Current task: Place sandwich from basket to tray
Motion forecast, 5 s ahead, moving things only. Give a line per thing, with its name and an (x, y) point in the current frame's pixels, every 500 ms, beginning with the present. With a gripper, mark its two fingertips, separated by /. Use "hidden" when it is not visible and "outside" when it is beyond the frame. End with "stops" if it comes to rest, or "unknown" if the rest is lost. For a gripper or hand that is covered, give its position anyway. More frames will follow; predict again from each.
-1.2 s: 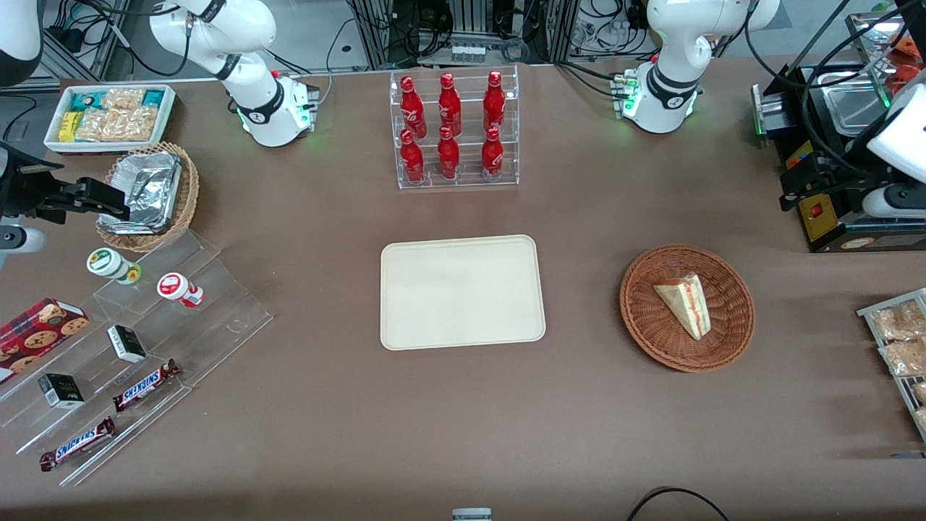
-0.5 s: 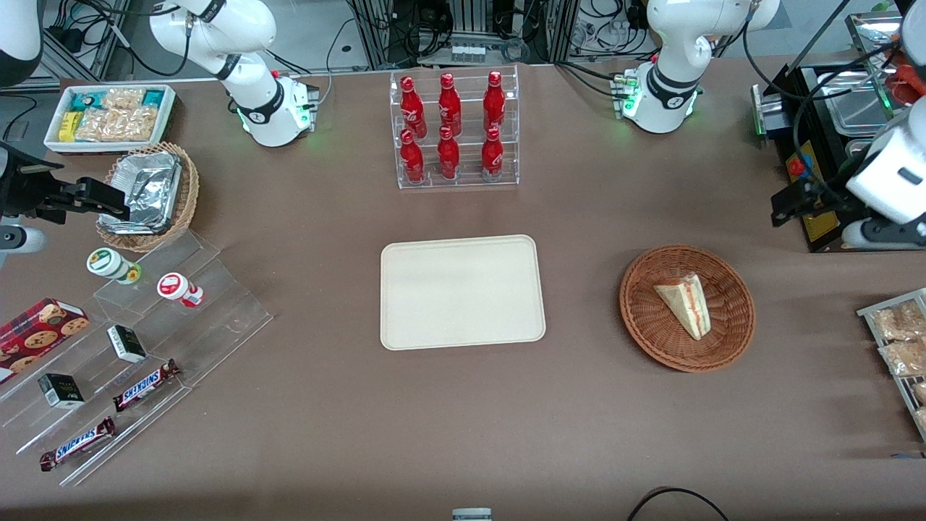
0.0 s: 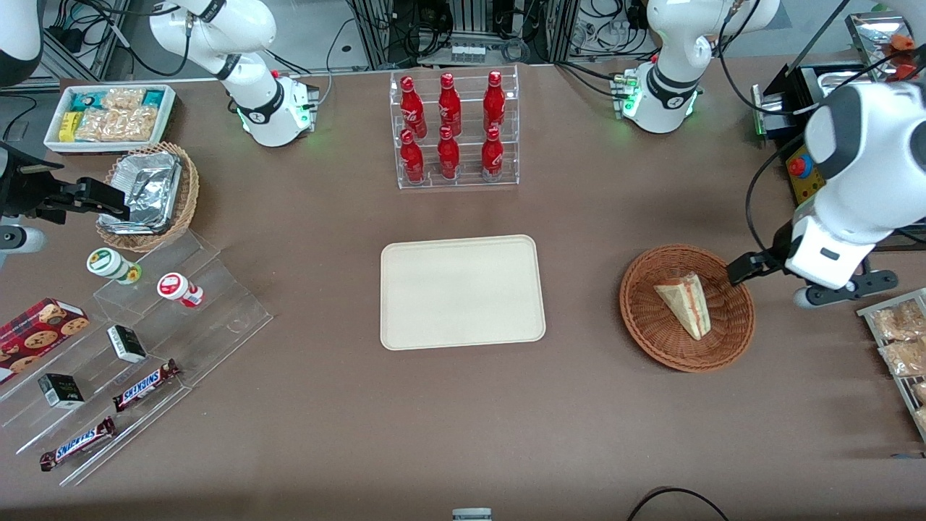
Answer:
wrapped triangular sandwich: (686, 304) (686, 304) (686, 304) (686, 304) (686, 304) (686, 304) (686, 304) (686, 304) (689, 303) (705, 287) (608, 289)
gripper: (734, 281)/(782, 269) (711, 299)/(746, 278) (667, 307)/(699, 287) (682, 297)/(715, 277) (685, 291)/(718, 271) (678, 295)/(710, 276) (674, 299)/(706, 280) (675, 300)/(697, 286) (685, 292)/(694, 287) (706, 266)/(714, 264) (605, 266)/(613, 265)

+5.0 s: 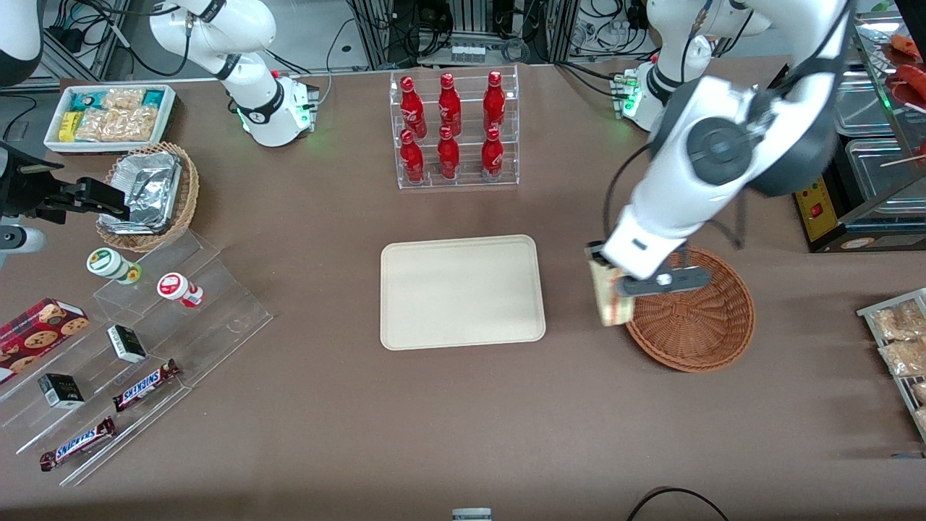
wrapped triangular sandwich: (611, 289) (506, 281) (483, 280) (462, 279) stops
gripper: (608, 266)/(617, 265) (507, 264)/(515, 265) (462, 256)/(468, 257) (460, 264)/(466, 264) (456, 266)/(469, 266) (451, 270)/(491, 268) (455, 264)/(497, 262) (506, 266)/(554, 257) (627, 266)/(679, 253) (718, 234)/(774, 223) (763, 225)/(822, 215)

